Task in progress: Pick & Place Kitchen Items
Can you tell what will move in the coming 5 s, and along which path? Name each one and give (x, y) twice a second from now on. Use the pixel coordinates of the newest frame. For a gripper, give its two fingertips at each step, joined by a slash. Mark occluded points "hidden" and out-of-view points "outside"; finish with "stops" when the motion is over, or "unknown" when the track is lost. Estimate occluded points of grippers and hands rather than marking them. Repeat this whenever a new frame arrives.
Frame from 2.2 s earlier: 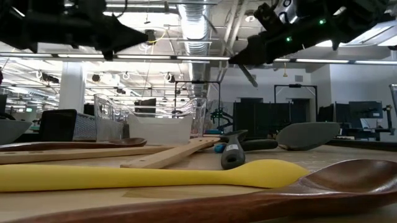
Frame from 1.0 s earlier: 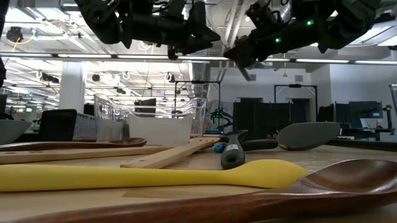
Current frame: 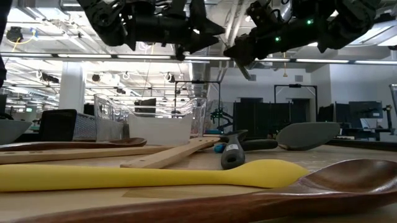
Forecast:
metal table knife: (229, 49) (230, 49) (230, 49) (230, 50) (225, 51) (206, 52) (182, 48) (174, 58) (172, 74) (163, 88) (160, 97)
robot's left gripper: (219, 38)/(225, 30) (229, 40)/(234, 33) (230, 39)/(230, 39) (230, 38)/(230, 38) (226, 42)/(226, 42) (206, 39)/(206, 39) (177, 33)/(177, 33) (181, 55)/(181, 55) (176, 71)/(176, 71) (165, 88)/(165, 88) (163, 106)/(163, 106)
robot's right gripper: (225, 53)/(227, 52) (226, 54)/(227, 53) (226, 56)/(228, 55) (224, 56)/(229, 54) (238, 62)/(247, 53) (252, 62)/(261, 56) (255, 79)/(259, 76) (259, 57)/(259, 58) (284, 43)/(284, 43) (289, 46)/(289, 46) (289, 47)/(289, 47)

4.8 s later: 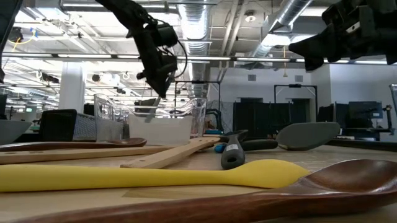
robot's left gripper: (164, 97)/(164, 97) (160, 114)/(160, 114) (164, 113)/(164, 113) (170, 107)/(170, 107) (183, 78)/(183, 78) (157, 49)/(157, 49) (132, 36)/(132, 36) (126, 23)/(126, 23) (126, 4)/(126, 3) outside outside

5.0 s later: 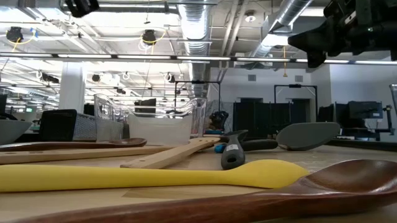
robot's right gripper: (288, 40)/(288, 40) (286, 43)/(286, 43) (287, 53)/(287, 53) (284, 67)/(284, 67) (281, 61)/(281, 61) (282, 60)/(282, 60) (282, 62)/(282, 62) (282, 62)/(282, 62) (283, 65)/(283, 65) stops

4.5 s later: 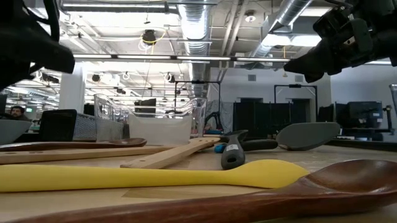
gray spatula with black handle: (11, 131) (16, 132) (22, 133) (24, 121) (25, 99) hidden (141, 12) (146, 32) (155, 64) (161, 93) (159, 107)
robot's left gripper: outside outside outside outside outside outside outside (143, 48)/(146, 50) (165, 66)/(167, 66) (159, 94)/(161, 94) (158, 115)/(159, 115)
robot's right gripper: (284, 67)/(284, 67) (284, 67)/(284, 67) (284, 67)/(284, 67) (284, 67)/(284, 67) (283, 66)/(283, 66) (282, 59)/(282, 59) (280, 46)/(280, 46) (279, 40)/(279, 40) (279, 41)/(279, 41) (279, 46)/(279, 46) (278, 48)/(278, 48)

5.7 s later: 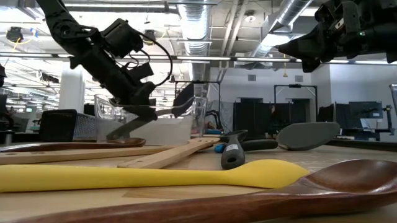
gray spatula with black handle: (156, 113) (148, 120) stops
clear plastic bin: (151, 121) (141, 122) stops
robot's left gripper: (153, 119)/(156, 120) (147, 126)/(153, 126) (159, 107)/(165, 103) (161, 47)/(161, 35) outside outside outside outside outside outside (180, 16)/(180, 10)

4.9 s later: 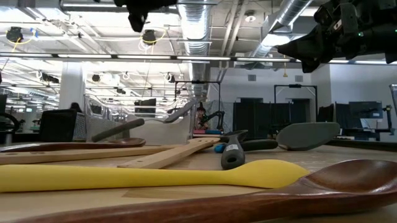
slim dark wooden spoon: (74, 146) (74, 146) (74, 146) (74, 146) (74, 146) (74, 146) (74, 146) (74, 146) (74, 146) (73, 146) (66, 146)
robot's left gripper: outside (164, 38)/(165, 34) (166, 1)/(166, 1) (169, 1)/(169, 1) (103, 78)/(103, 78) (96, 99)/(99, 97) (34, 135)/(38, 139) (58, 120)/(63, 118) (66, 136)/(73, 134) (65, 146)/(73, 143) (71, 114)/(80, 106)
robot's right gripper: (278, 49)/(278, 49) (278, 49)/(278, 49) (276, 52)/(276, 52) (276, 55)/(276, 55) (277, 66)/(277, 66) stops

